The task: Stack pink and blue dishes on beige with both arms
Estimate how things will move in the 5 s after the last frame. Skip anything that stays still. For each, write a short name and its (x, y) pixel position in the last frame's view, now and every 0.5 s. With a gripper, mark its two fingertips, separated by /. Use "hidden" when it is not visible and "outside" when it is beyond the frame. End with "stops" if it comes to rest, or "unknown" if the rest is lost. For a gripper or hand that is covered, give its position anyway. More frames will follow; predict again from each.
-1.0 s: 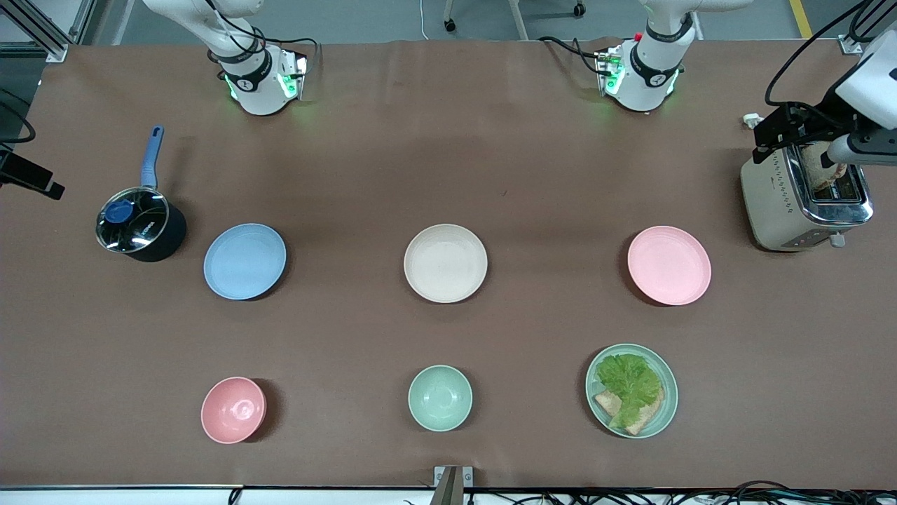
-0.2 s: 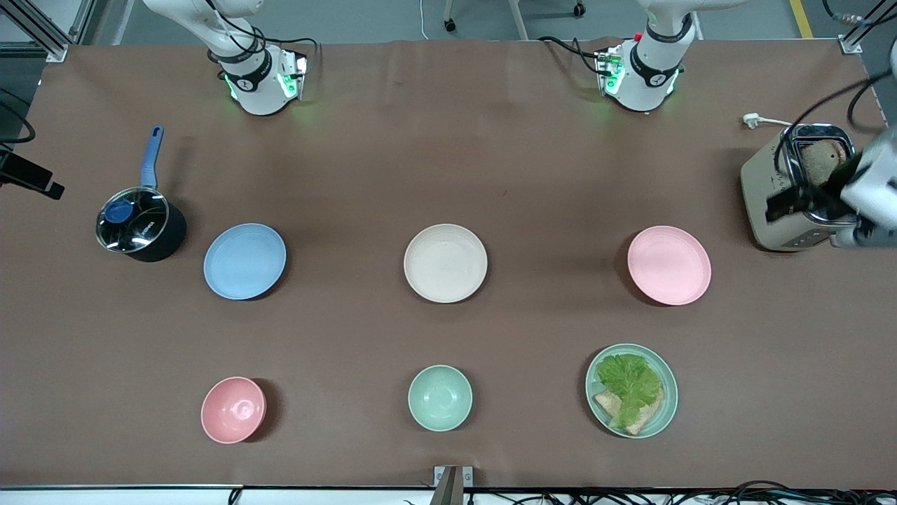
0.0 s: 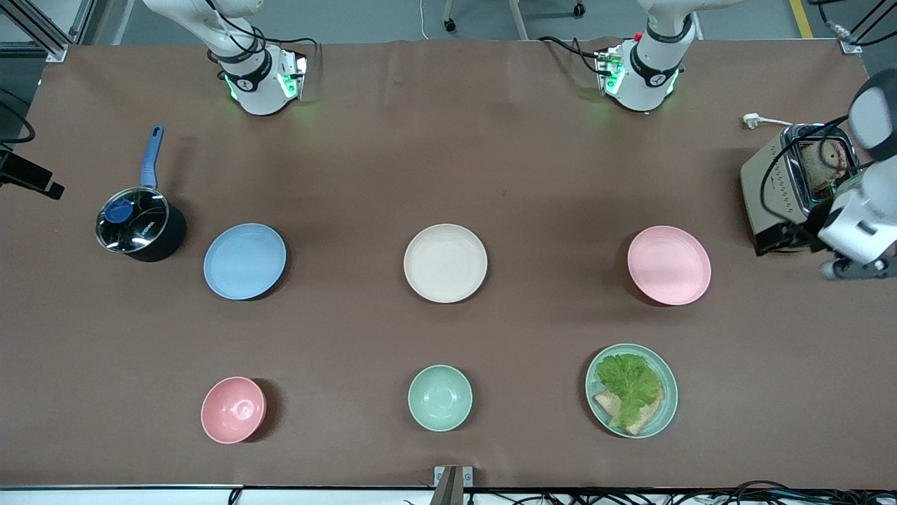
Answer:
blue plate: (245, 261) (245, 261) (245, 261) (245, 261) (244, 261) (245, 268) (242, 275) (227, 271) (243, 274) (289, 273) (325, 268)
pink plate: (669, 265) (669, 265) (669, 265) (669, 265) (667, 271) (660, 280) (618, 278) (540, 266) (477, 263) (455, 259) (451, 260)
robot's left gripper: (758, 253)/(807, 250) (726, 275)/(765, 275) (707, 271)/(731, 273) (697, 273)/(717, 274) (702, 278)/(708, 279) (704, 285)/(706, 285) (680, 287)/(682, 287) (587, 271)/(589, 271) (511, 264)/(512, 265) (491, 258)/(493, 258) (488, 261)/(490, 261)
robot's right gripper: (4, 183)/(59, 193) (60, 231)/(109, 235) (159, 269)/(196, 270) (185, 275)/(216, 276) (194, 275)/(217, 277) (210, 275)/(215, 276) (210, 271)/(212, 271) (185, 267)/(187, 267) (192, 270)/(194, 270) (246, 273)/(248, 273) (282, 267)/(284, 267)

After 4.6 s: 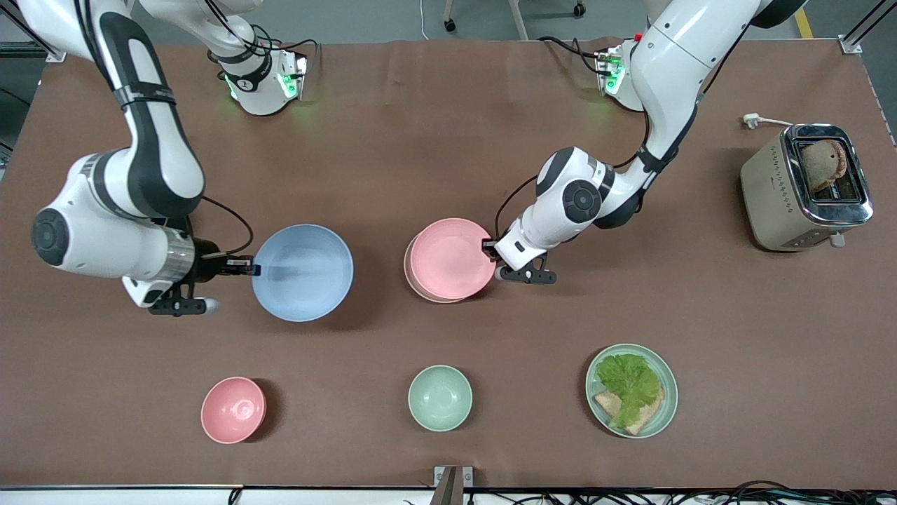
blue plate: (303, 272) (333, 267) (363, 261) (404, 254) (433, 250) (433, 253) (439, 254) (443, 259) stops
robot's left gripper: (491, 258)/(493, 259) (488, 261)/(489, 261) (475, 265)/(496, 266) (544, 293)/(585, 292) (704, 299)/(763, 300) (799, 242)/(872, 246) (815, 192)/(888, 195) (813, 182)/(881, 184) (810, 171)/(878, 173) (787, 154)/(852, 154) (764, 145)/(827, 147)
robot's right gripper: (256, 271)/(258, 271) (290, 266)/(292, 266) (319, 259)/(321, 259) (369, 247)/(371, 247) (393, 245)/(395, 245) (392, 248)/(393, 248) (397, 249)/(399, 249) (395, 250)/(410, 251) (336, 251)/(378, 253) (149, 231)/(196, 244) (1, 171)/(60, 182)

